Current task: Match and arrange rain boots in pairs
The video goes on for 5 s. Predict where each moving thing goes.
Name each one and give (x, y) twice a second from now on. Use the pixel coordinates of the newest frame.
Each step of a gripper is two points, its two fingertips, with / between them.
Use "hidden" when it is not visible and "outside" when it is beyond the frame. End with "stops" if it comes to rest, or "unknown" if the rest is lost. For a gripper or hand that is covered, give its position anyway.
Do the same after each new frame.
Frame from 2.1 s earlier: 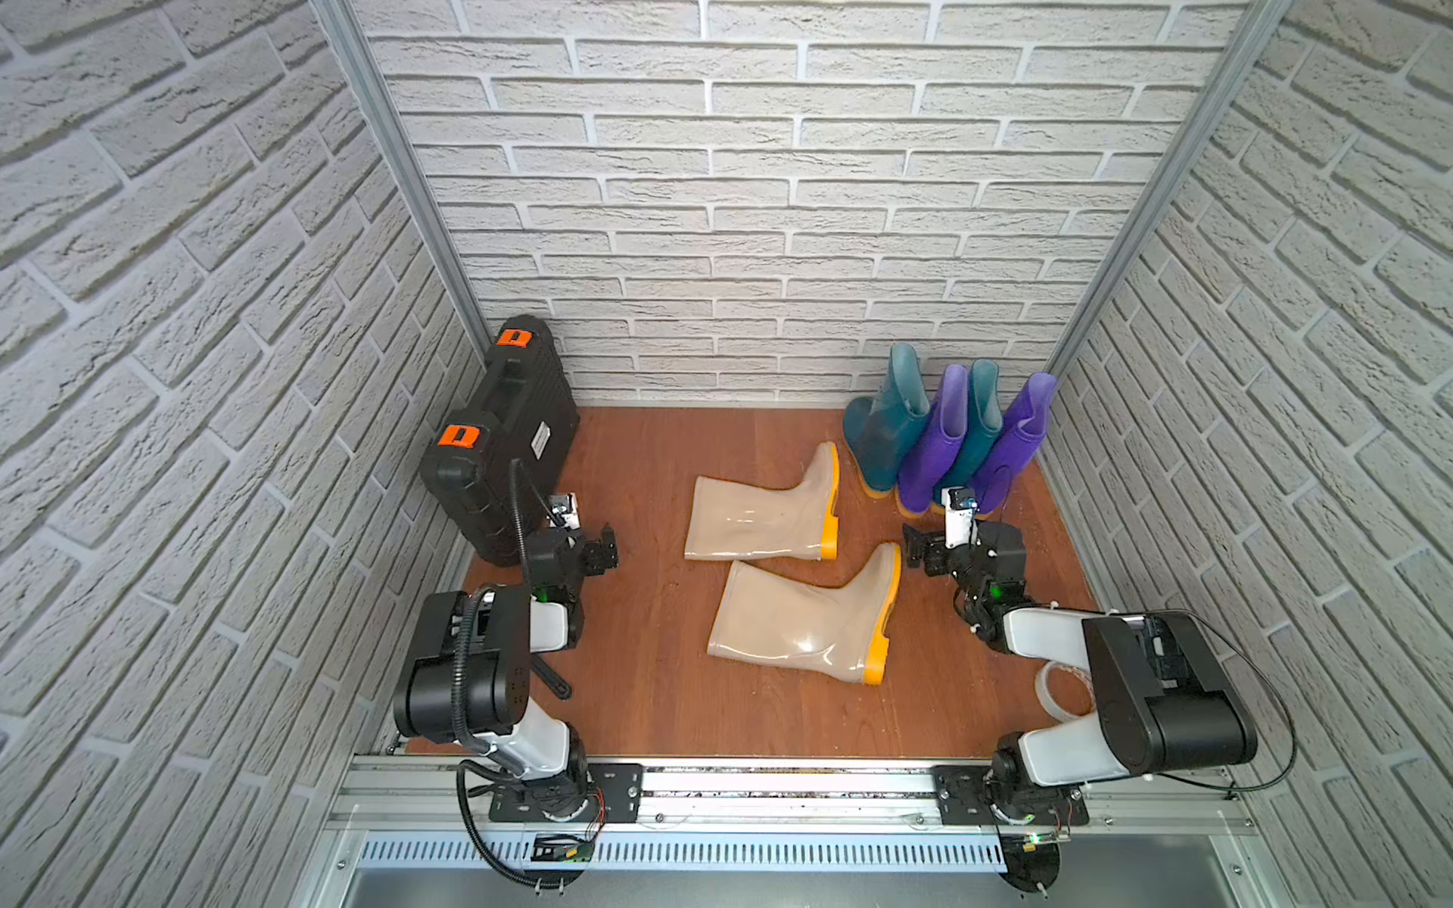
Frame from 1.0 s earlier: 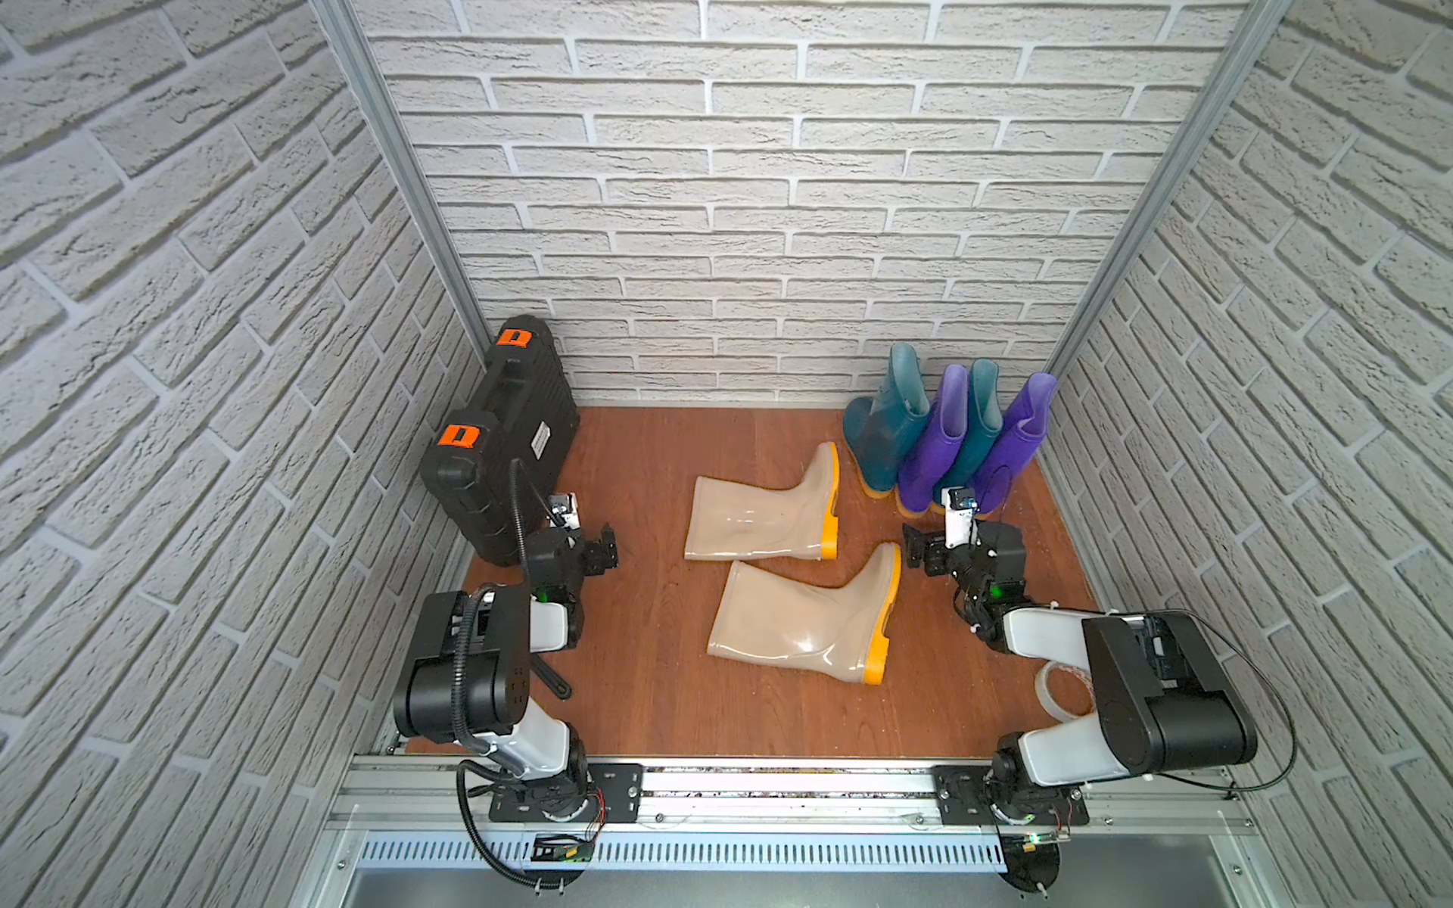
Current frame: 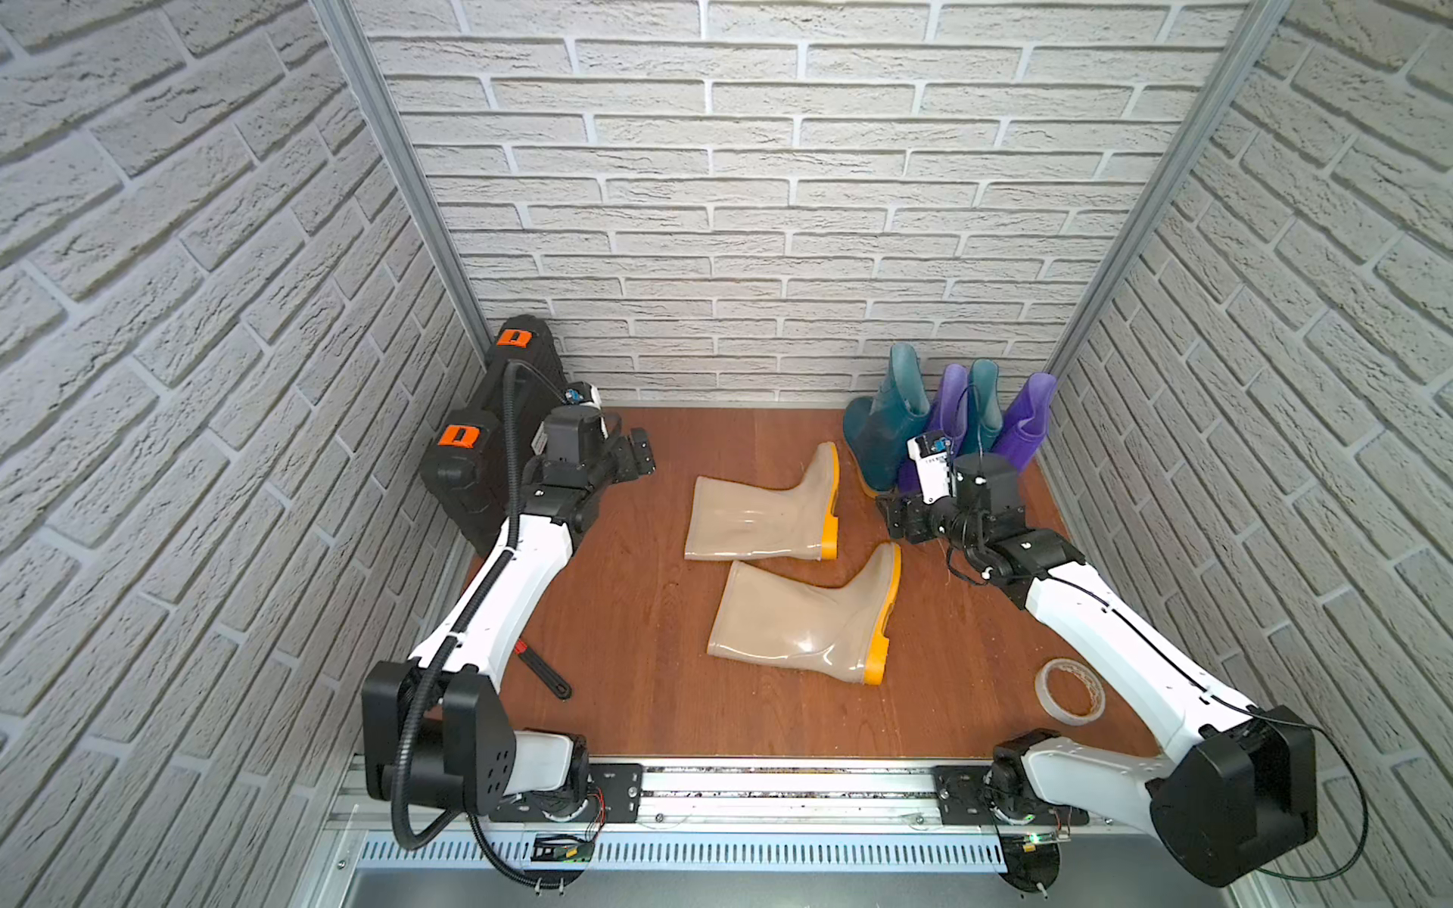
beige rain boot: (770, 513) (770, 513) (770, 513) (770, 513) (762, 509) (704, 481) (638, 499) stops
robot's left gripper: (588, 449)/(645, 437) (646, 499)/(686, 487) (688, 491)/(715, 481) (707, 488)/(723, 482) (716, 485)/(718, 485) (691, 420)/(693, 420) (667, 440)/(670, 440) (642, 426)/(680, 426) (601, 428)/(660, 446) (595, 439)/(650, 459) (585, 417)/(645, 437)
robot's right gripper: (878, 499)/(921, 489) (822, 534)/(845, 529) (814, 540)/(833, 536) (814, 540)/(833, 537) (815, 541)/(833, 538) (808, 523)/(826, 519) (772, 536)/(790, 531) stops

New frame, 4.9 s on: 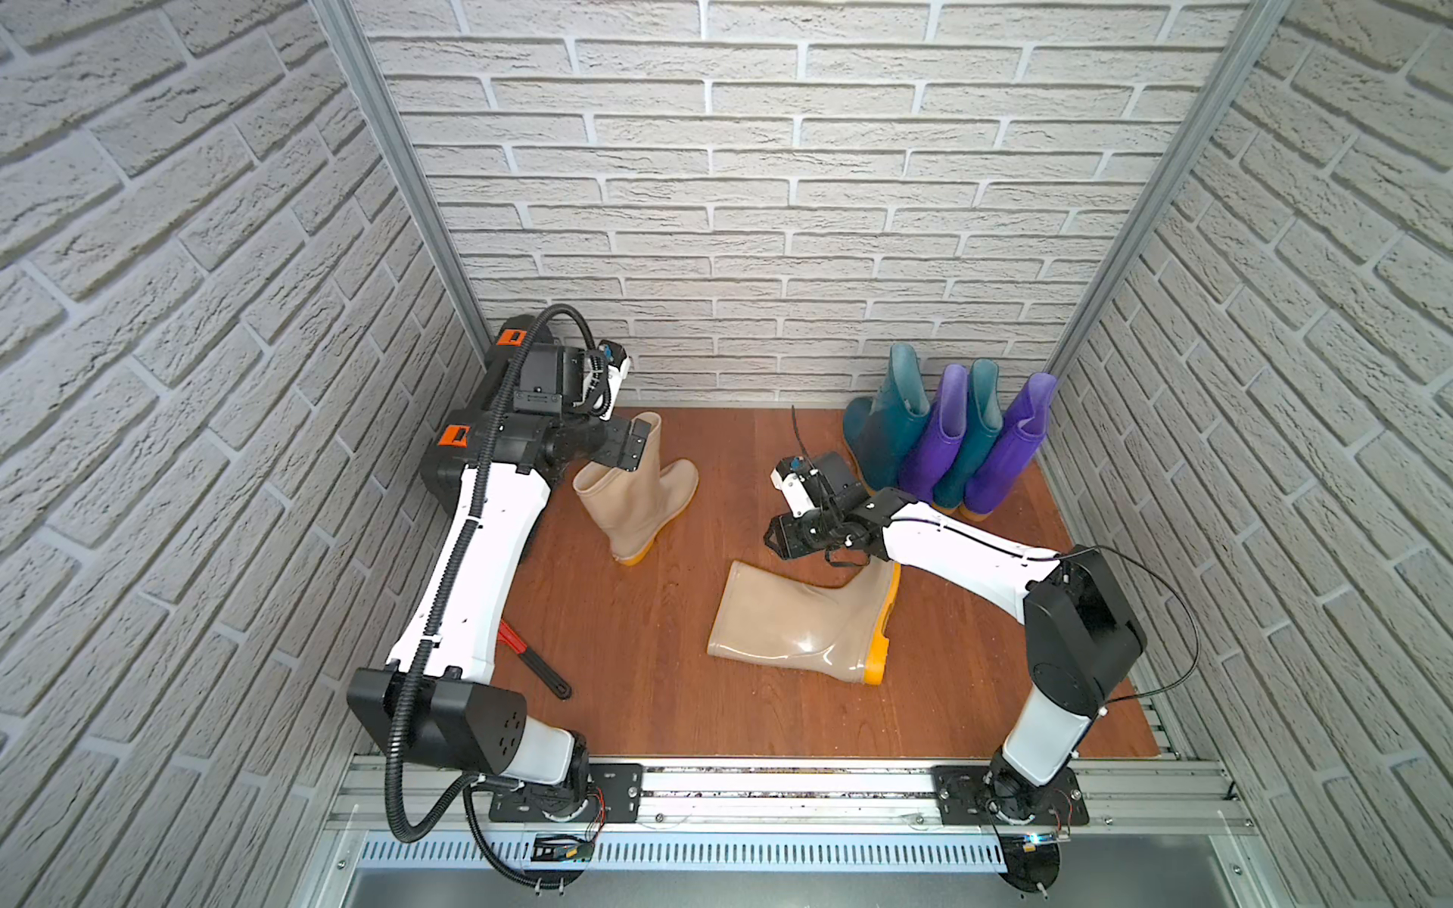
beige rain boot: (633, 493) (633, 493) (633, 490) (619, 490) (611, 479) (604, 468) (602, 466) stops
robot's left gripper: (585, 418)/(645, 438) (591, 432)/(647, 450) (623, 452)/(625, 453) (599, 439)/(602, 439) (587, 425)/(591, 425) (588, 415)/(592, 415) (571, 407)/(611, 406) (623, 428)/(682, 433) (691, 565)/(736, 570) (723, 585)/(761, 589) (731, 596)/(763, 599)
robot's right gripper: (765, 541)/(785, 535) (765, 542)/(786, 536) (766, 543)/(787, 537) (767, 543)/(788, 537) (768, 544)/(788, 537) (769, 545)/(790, 538) (771, 546)/(792, 540) (807, 546)/(834, 538) (854, 601)/(886, 594) (860, 613)/(892, 607) (857, 614)/(888, 608)

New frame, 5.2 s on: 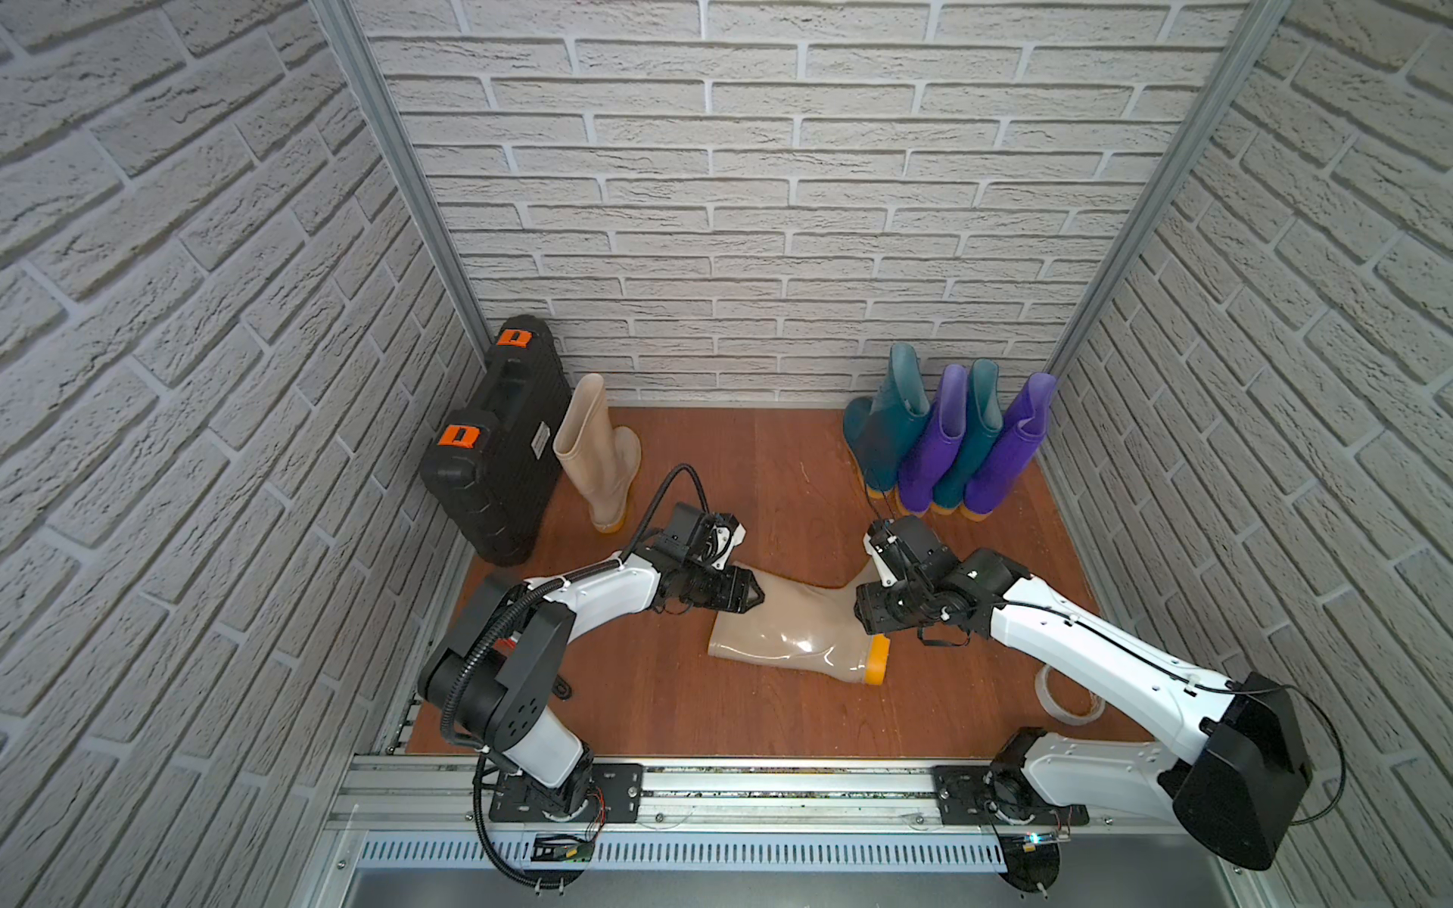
beige rain boot: (810, 622) (810, 620) (736, 567) (708, 561) (723, 562) (732, 560) (733, 558) (732, 558) (720, 550) (695, 526) (676, 492)
robot's left gripper: (735, 598)/(764, 601) (752, 597)/(755, 597) (733, 532)/(736, 533) (724, 533)/(727, 535) (718, 506)/(749, 518) (692, 484)/(745, 498) (711, 509)/(768, 522) (727, 516)/(738, 519) (718, 500)/(722, 501) (686, 474)/(690, 475) (666, 435)/(670, 436)
robot's right gripper: (856, 613)/(888, 607) (855, 611)/(887, 605) (833, 580)/(863, 573) (778, 570)/(805, 564) (766, 574)/(792, 568) (766, 574)/(792, 568) (767, 574)/(793, 567) (774, 574)/(799, 566) (779, 563)/(805, 554) stops

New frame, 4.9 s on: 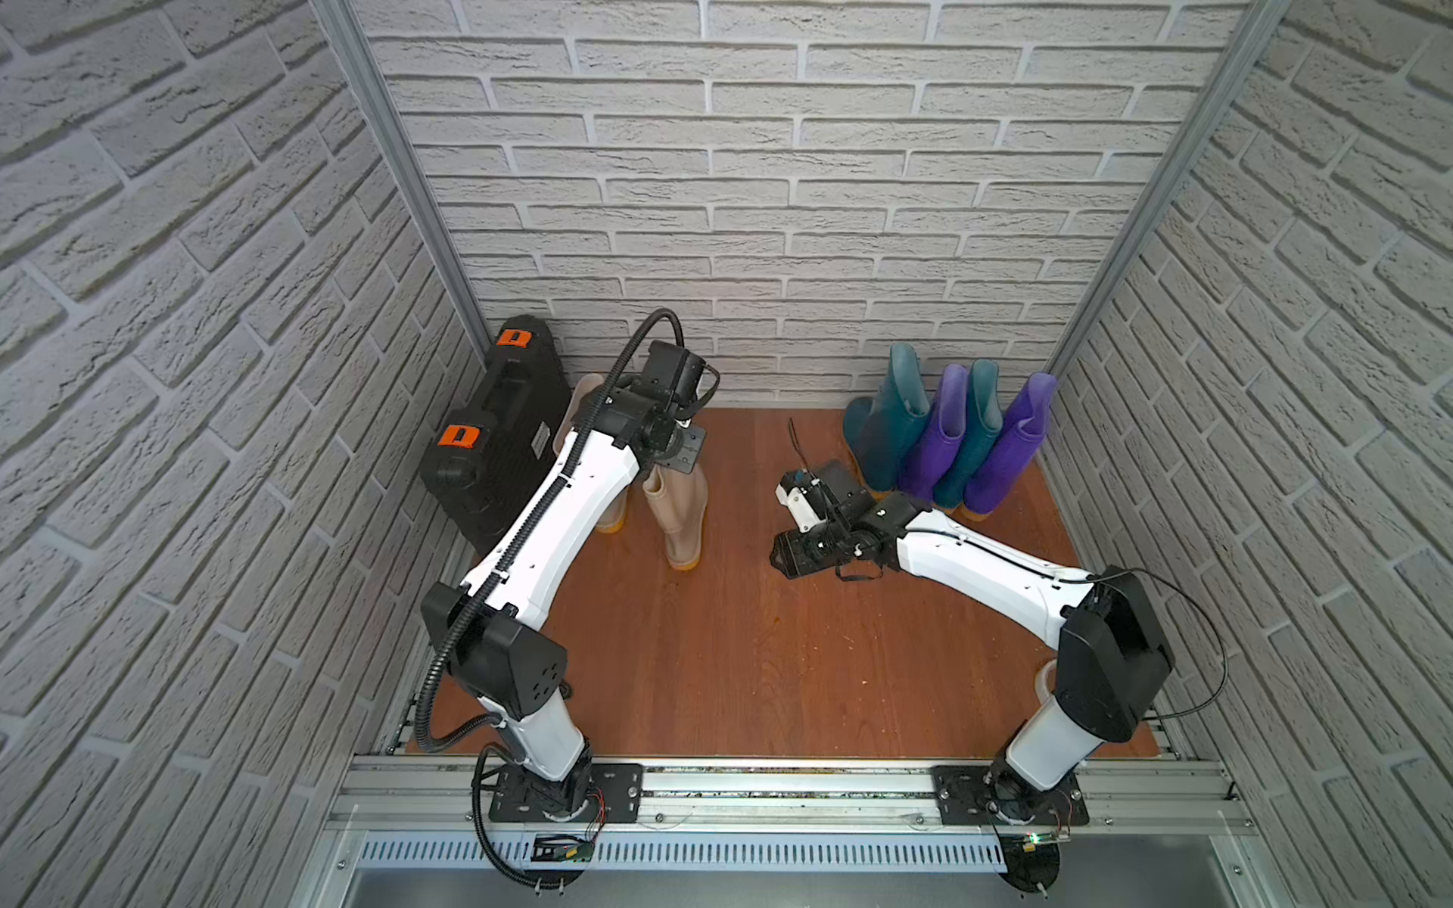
beige rain boot: (679, 497) (666, 473) (655, 460) stops
robot's left gripper: (669, 443)/(672, 444) (659, 417)/(662, 419) (637, 408)/(641, 409) (633, 404)/(637, 405) (621, 382)/(662, 394) (666, 396)/(721, 413) (723, 476)/(775, 501) (744, 496)/(797, 525) stops
robot's right gripper: (773, 560)/(799, 552) (772, 561)/(798, 554) (772, 561)/(798, 554) (772, 561)/(799, 554) (786, 547)/(814, 539) (832, 470)/(864, 460) (873, 417)/(913, 410) (882, 391)/(930, 384) (884, 383)/(929, 377) (889, 391)/(922, 387) (898, 388)/(900, 388)

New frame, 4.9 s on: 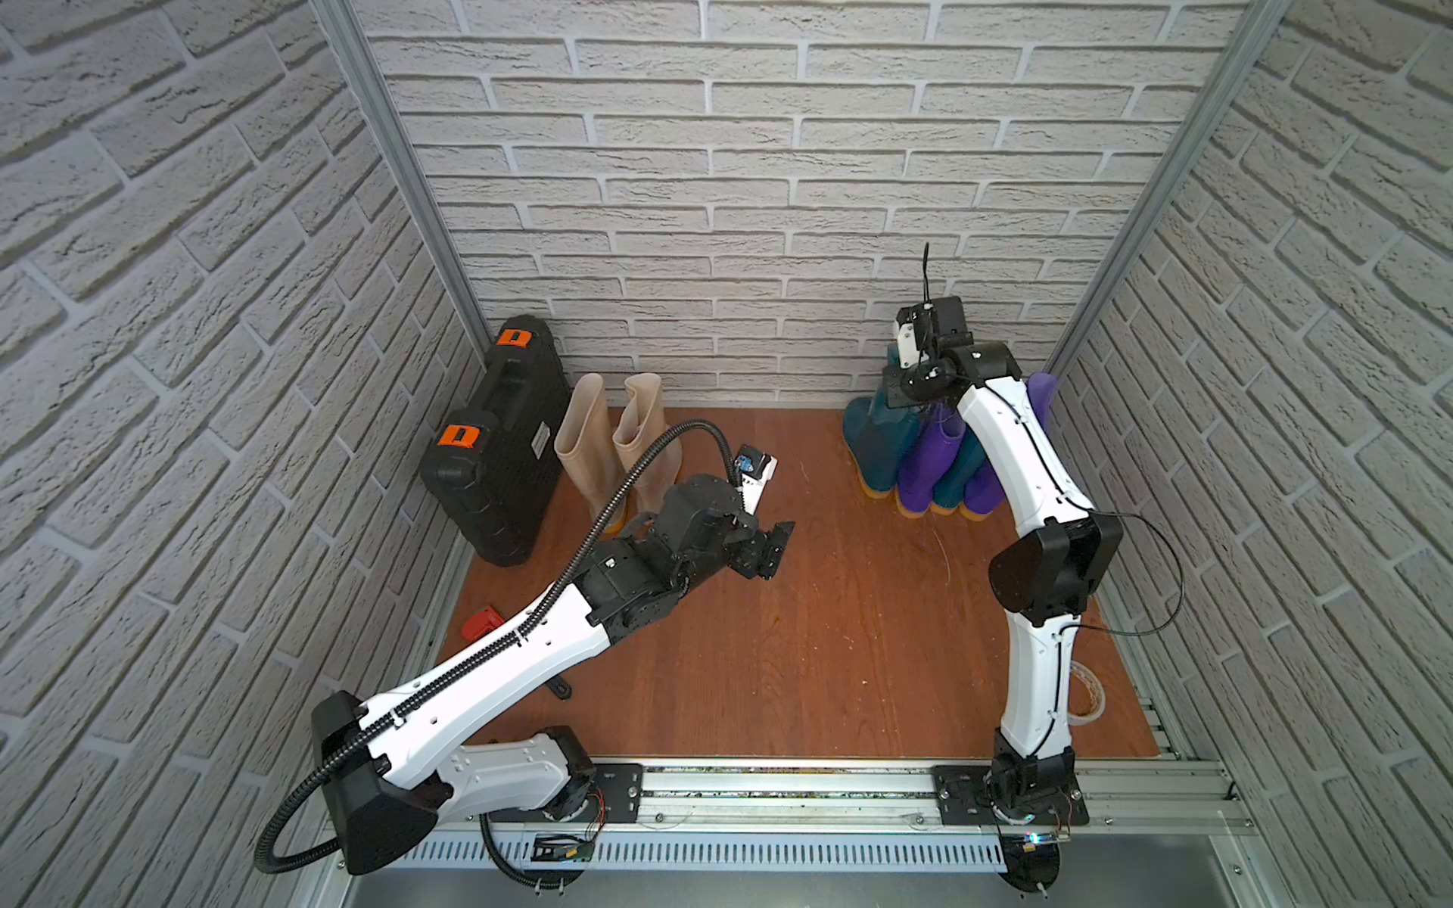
teal rain boot: (885, 427) (872, 436) (824, 456) (775, 465) (749, 456) stops
robot's left gripper: (739, 497)/(792, 527) (725, 489)/(780, 515) (701, 494)/(759, 516) (681, 505)/(740, 525) (659, 517)/(720, 536) (648, 522)/(711, 541) (648, 521)/(711, 541) (647, 515)/(714, 536) (690, 455)/(755, 477) (777, 474)/(833, 505) (732, 479)/(792, 513)
robot's right gripper: (898, 388)/(901, 388) (885, 391)/(887, 391) (841, 411)/(843, 411) (787, 424)/(789, 424) (757, 422)/(759, 422) (755, 419)/(757, 419) (740, 404)/(756, 405) (730, 398)/(759, 396) (852, 358)/(895, 354) (953, 385)/(998, 387) (971, 397)/(1010, 401)

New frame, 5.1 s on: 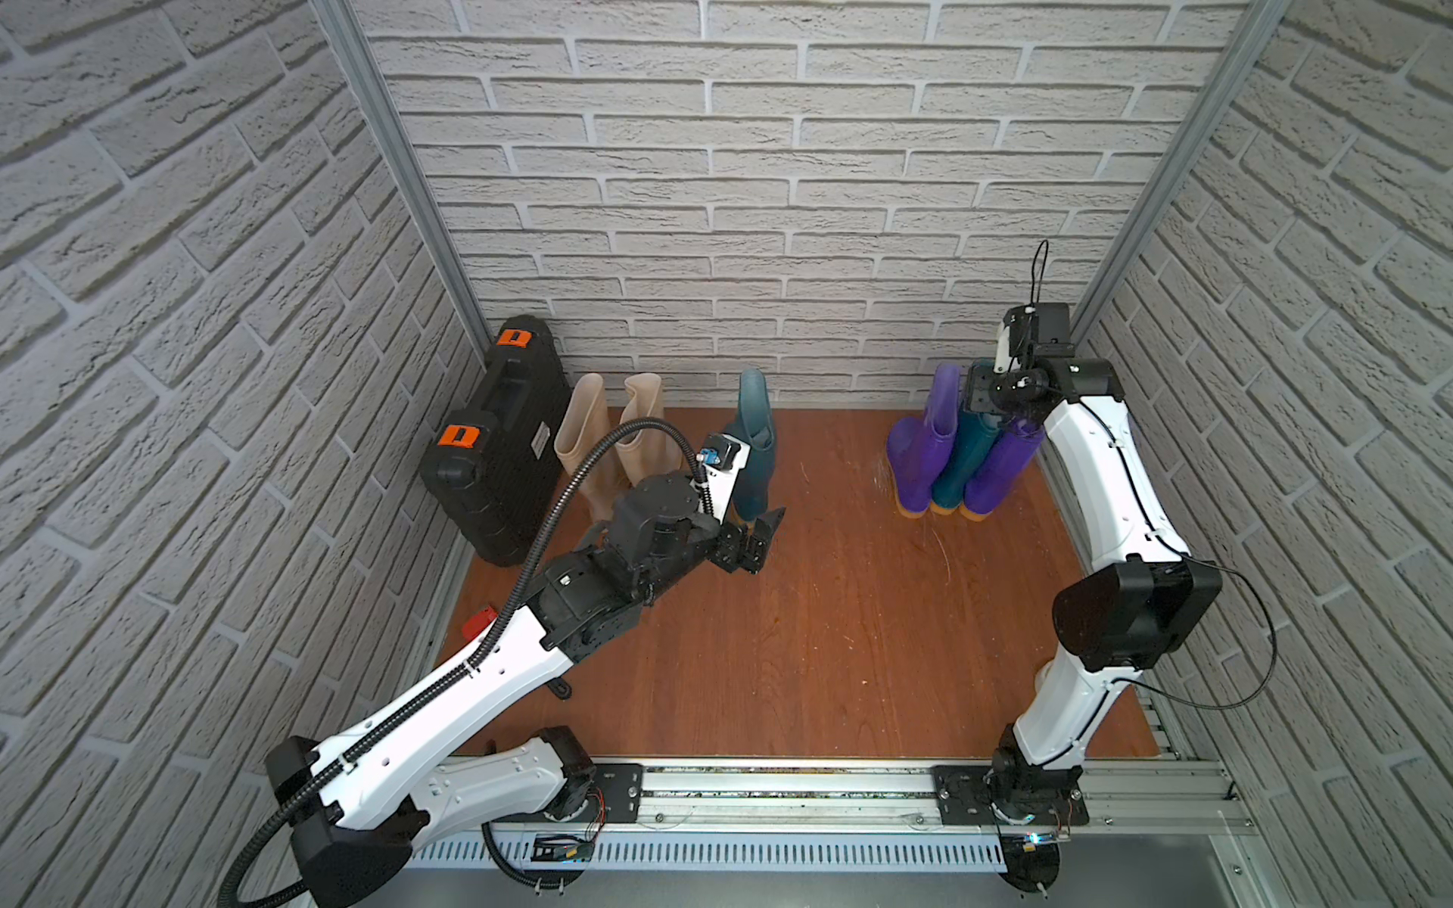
teal rain boot: (965, 440) (965, 440) (965, 441) (967, 447) (974, 480) (961, 556) (884, 537) (822, 484) (779, 449) stops
robot's left gripper: (721, 479)/(782, 512) (709, 481)/(770, 514) (710, 483)/(771, 516) (709, 484)/(770, 516) (709, 484)/(770, 516) (716, 487)/(775, 519) (721, 485)/(781, 517) (713, 485)/(774, 516) (698, 487)/(761, 518) stops
robot's right gripper: (970, 393)/(1008, 397) (968, 392)/(1000, 395) (972, 409)/(991, 411) (984, 420)/(986, 420) (1004, 449)/(1007, 450) (982, 525)/(984, 525) (903, 511)/(905, 511) (814, 445)/(816, 444) (761, 422)/(763, 421) (752, 425)/(754, 425) (762, 421)/(780, 421)

